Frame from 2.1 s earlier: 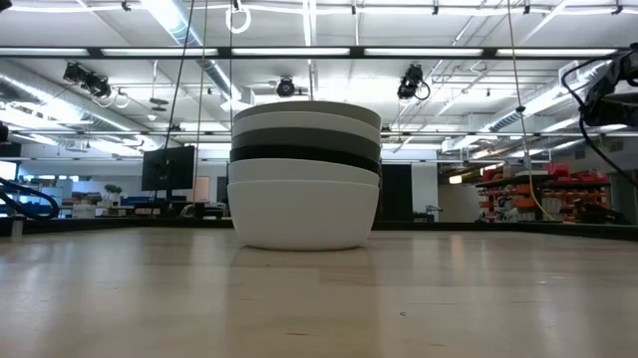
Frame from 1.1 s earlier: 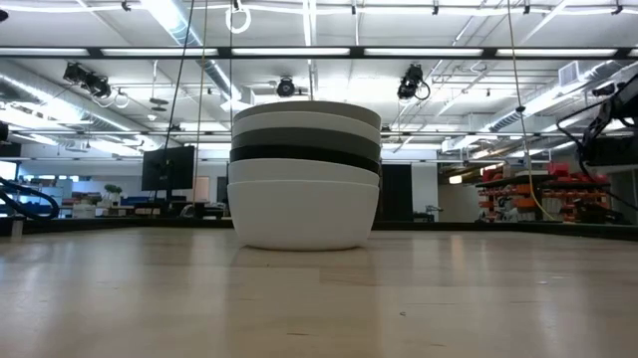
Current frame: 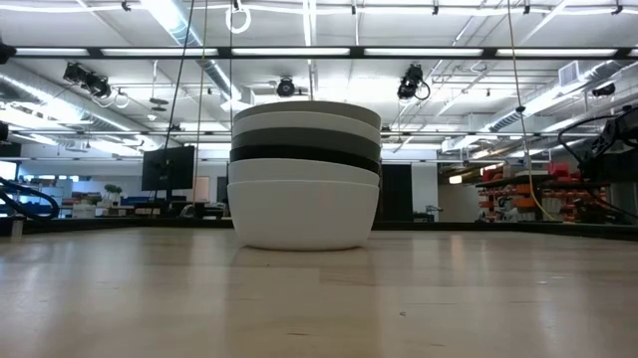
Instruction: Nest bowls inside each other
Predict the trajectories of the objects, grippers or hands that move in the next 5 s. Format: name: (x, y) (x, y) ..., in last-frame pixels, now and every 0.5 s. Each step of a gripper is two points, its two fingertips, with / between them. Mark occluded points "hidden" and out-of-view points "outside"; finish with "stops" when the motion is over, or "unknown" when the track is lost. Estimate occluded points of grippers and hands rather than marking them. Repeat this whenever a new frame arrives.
robot's right gripper: outside outside outside outside (530, 68)/(529, 69) (515, 89)/(513, 90) (514, 98)/(513, 99) stops

